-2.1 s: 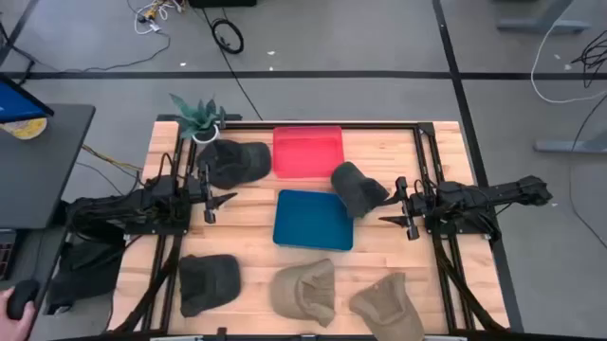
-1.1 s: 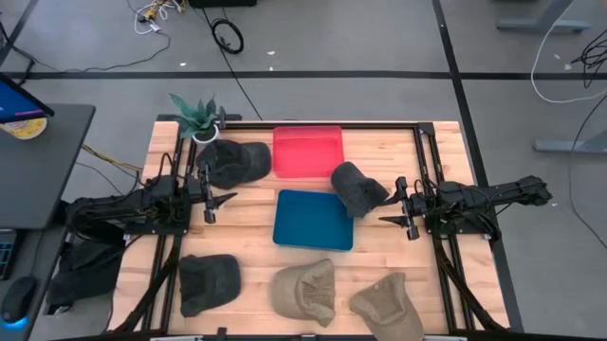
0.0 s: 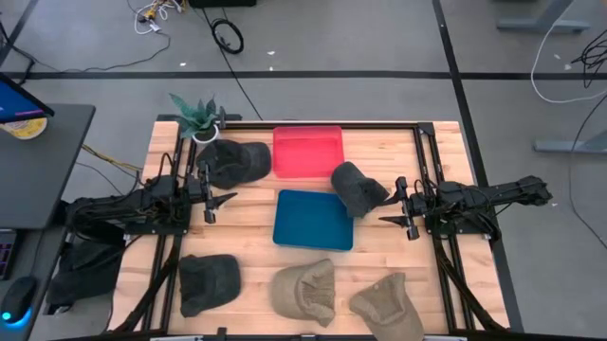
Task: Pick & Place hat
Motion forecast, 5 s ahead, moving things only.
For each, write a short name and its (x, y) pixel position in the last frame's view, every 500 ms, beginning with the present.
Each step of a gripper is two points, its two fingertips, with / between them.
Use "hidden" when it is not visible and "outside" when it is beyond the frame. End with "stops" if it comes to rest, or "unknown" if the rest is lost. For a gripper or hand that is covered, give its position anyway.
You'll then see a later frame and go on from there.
robot's right gripper: (379, 218)/(376, 206) (379, 219)/(376, 206) (379, 218)/(376, 206) (379, 218)/(376, 205) (385, 207)/(384, 193) (433, 182)/(434, 167) (439, 189)/(437, 172) (380, 192)/(378, 176) (359, 195)/(359, 181) (357, 185)/(359, 173) (364, 182)/(366, 171)

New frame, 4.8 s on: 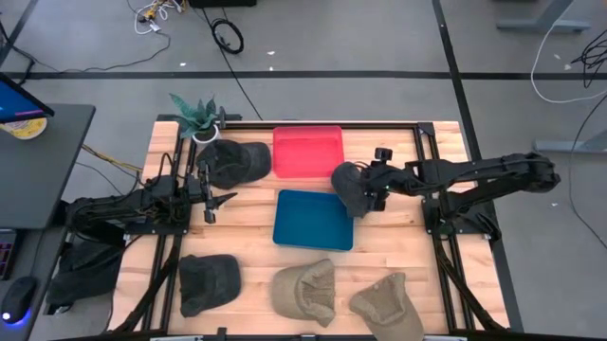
dark gray cap: (358, 189) (358, 189) (351, 185) (344, 181) (334, 187) (324, 203) (313, 215) (313, 214) (317, 208) stops
robot's right gripper: (360, 182)/(362, 170) (363, 183)/(364, 172) (362, 183)/(363, 173) (362, 170)/(362, 170) (342, 177)/(342, 177) (334, 194)/(334, 194) (319, 199)/(319, 198) (319, 198)/(319, 197) (320, 199)/(319, 193) (320, 197)/(319, 187) (323, 197)/(322, 188)

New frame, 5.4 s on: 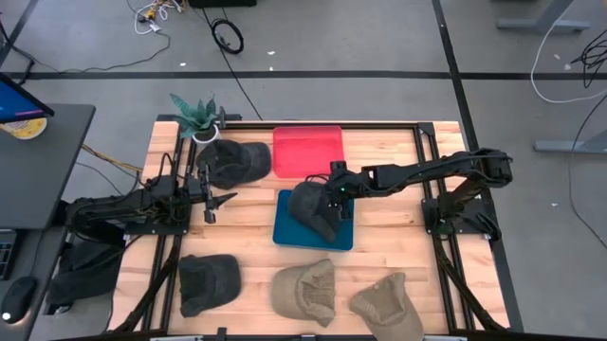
dark gray cap: (316, 209) (316, 211) (316, 221) stops
robot's right gripper: (325, 197)/(324, 188) (325, 198)/(324, 197) (324, 209)/(324, 208) (324, 207)/(323, 201) (322, 207)/(321, 197) (320, 227)/(316, 215) (316, 244)/(312, 231) (314, 239)/(312, 226) (301, 253)/(297, 242) (302, 285)/(295, 278) (298, 297)/(291, 292)

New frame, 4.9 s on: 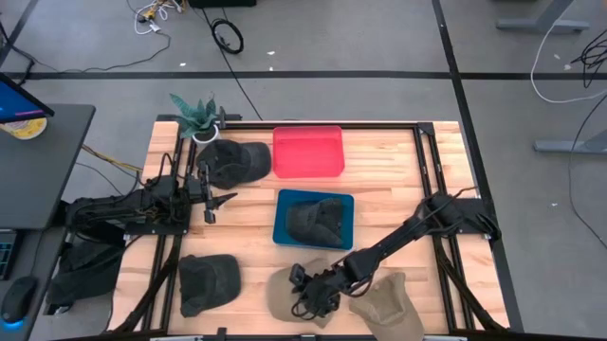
tan cap: (302, 293) (298, 273) (293, 229) (303, 172) (316, 123) (312, 130) (305, 144) stops
robot's right gripper: (301, 297)/(293, 291) (289, 289)/(289, 289) (291, 223)/(291, 223) (305, 141)/(305, 141) (312, 124)/(312, 124) (311, 128)/(308, 126) (310, 129)/(304, 122) (307, 130)/(308, 122) (313, 136)/(314, 129) (314, 134)/(314, 134) (319, 140)/(319, 140)

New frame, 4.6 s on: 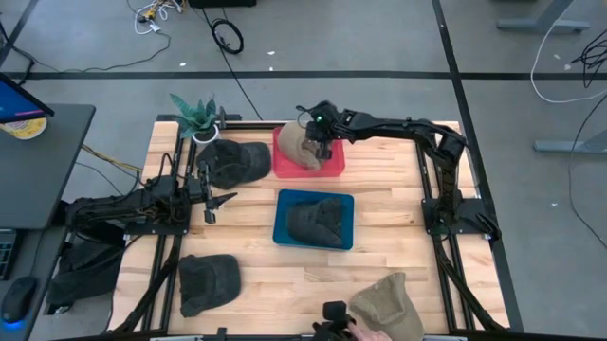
robot's right gripper: (315, 134)/(315, 134) (321, 141)/(321, 141) (315, 141)/(315, 141) (319, 143)/(319, 143) (315, 139)/(315, 132) (303, 118)/(306, 112) (306, 138)/(307, 136) (311, 138)/(311, 137) (325, 158)/(327, 150) (354, 226)/(354, 210) (382, 290)/(380, 272)

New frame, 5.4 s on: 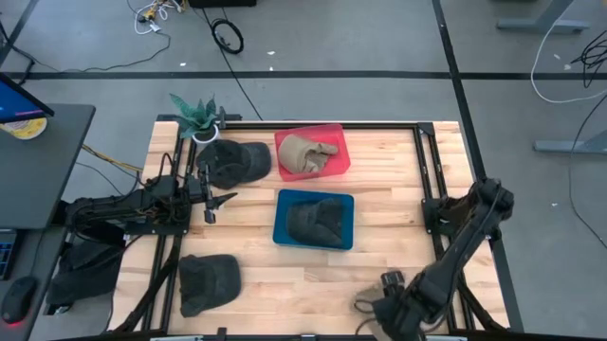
tan cap: (389, 309) (388, 309) (368, 291) (335, 214) (314, 155) (313, 143) (312, 138) (313, 141) (313, 144) (312, 150) (311, 152)
robot's right gripper: (396, 324)/(390, 305) (399, 332)/(393, 318) (375, 308)/(375, 308) (326, 233)/(326, 232) (315, 156)/(316, 156) (312, 129)/(312, 128) (311, 138)/(311, 138) (311, 144)/(311, 143) (312, 142)/(313, 142) (315, 152)/(315, 151) (314, 153)/(316, 152)

